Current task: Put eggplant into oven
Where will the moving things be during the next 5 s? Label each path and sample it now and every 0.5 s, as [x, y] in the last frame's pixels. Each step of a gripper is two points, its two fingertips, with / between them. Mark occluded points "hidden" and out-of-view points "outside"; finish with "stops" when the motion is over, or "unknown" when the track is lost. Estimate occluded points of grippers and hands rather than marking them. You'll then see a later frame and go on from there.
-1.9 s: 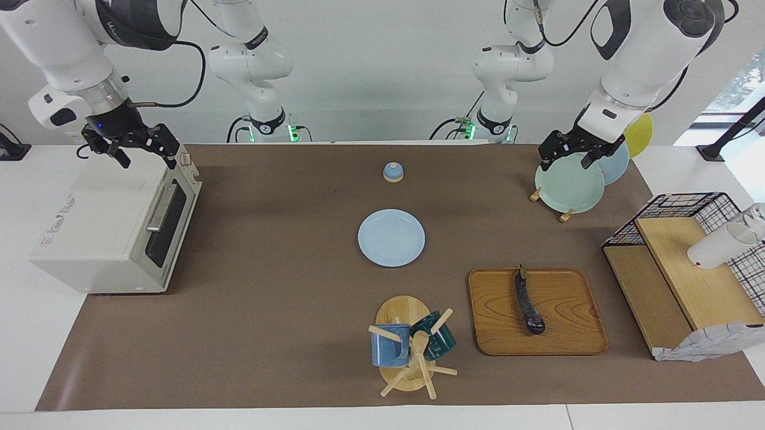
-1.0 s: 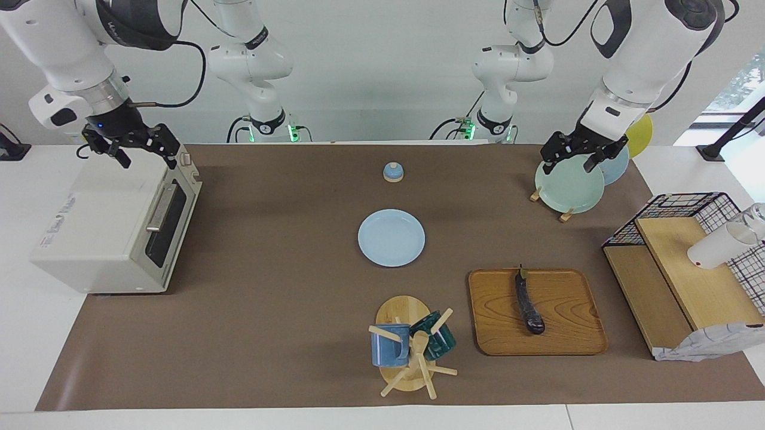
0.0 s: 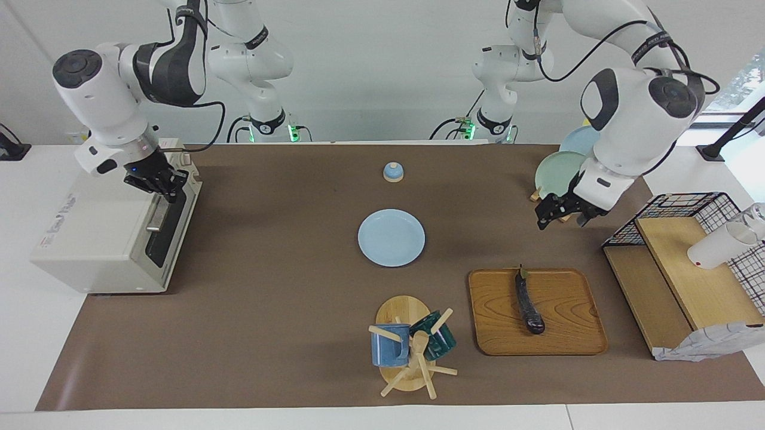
dark purple eggplant: [528, 303] [528, 303] [528, 303] [529, 304] [526, 296] [496, 257] [411, 235] [394, 233] [389, 234] stops
oven door with glass window: [166, 223] [166, 223] [176, 225] [194, 233] [203, 239] stops
robot's left gripper: [543, 229]/[578, 226] [529, 282]/[563, 280] [519, 301]/[551, 300] [515, 302]/[542, 302] [524, 298]/[534, 298] [487, 256]/[497, 254] [405, 236]/[415, 235] [386, 234]/[396, 233] [420, 231]/[452, 227] [527, 222]/[562, 221] [544, 186]/[581, 186]
robot's right gripper: [171, 201]/[171, 201] [163, 206]/[164, 206] [186, 210]/[186, 210] [229, 230]/[229, 230] [243, 244]/[243, 244] [257, 244]/[261, 244] [269, 238]/[286, 237] [269, 238]/[286, 238] [273, 237]/[292, 236] [372, 216]/[391, 216] [422, 231]/[435, 230]

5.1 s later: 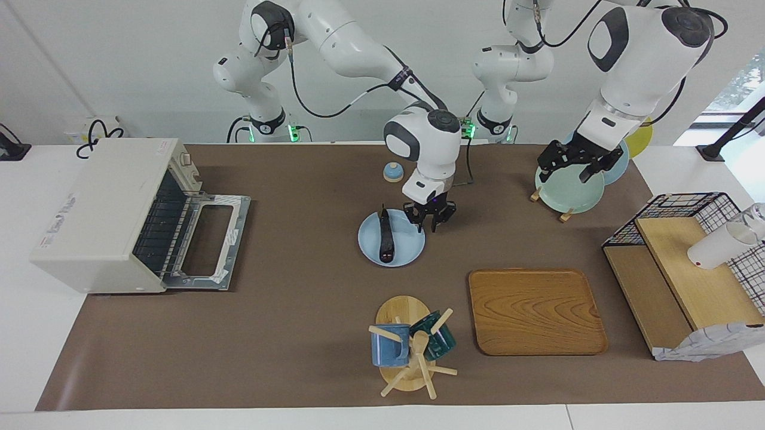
dark purple eggplant: [386, 237] [383, 236] [365, 232] [268, 238] [191, 231] [163, 229] [158, 224] stops
light blue plate: [391, 238] [388, 237] [372, 233] [276, 240] [198, 231] [172, 231] stops
robot's left gripper: [545, 179]/[582, 179] [558, 167]/[597, 166] stops
robot's right gripper: [419, 232]/[432, 232] [413, 234]/[425, 233] [402, 228]/[403, 228] [322, 239]/[323, 239] [237, 225]/[238, 225] [205, 221]/[206, 221] [204, 222]/[206, 221] [204, 220]/[217, 219] [247, 232]/[248, 232] [246, 246]/[246, 246] [242, 247]/[243, 246]

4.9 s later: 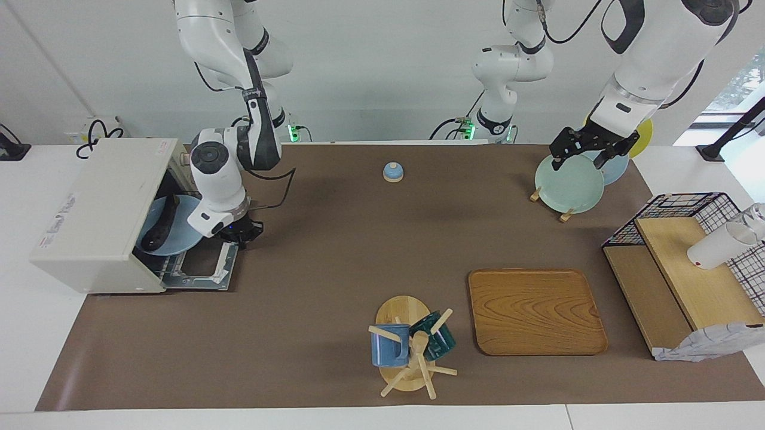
light blue plate: [172, 226] [161, 223] [139, 223] stops
oven door with glass window: [208, 241] [197, 235] [176, 224] [166, 223] stops
robot's right gripper: [243, 247]/[243, 247] [228, 237]/[229, 237] [181, 218]/[182, 218] [161, 210]/[162, 210] [146, 186]/[155, 185] [167, 188]/[201, 184] [186, 185]/[229, 182] [182, 186]/[224, 184] [170, 184]/[213, 183] [150, 175]/[193, 176] [147, 172]/[189, 173]

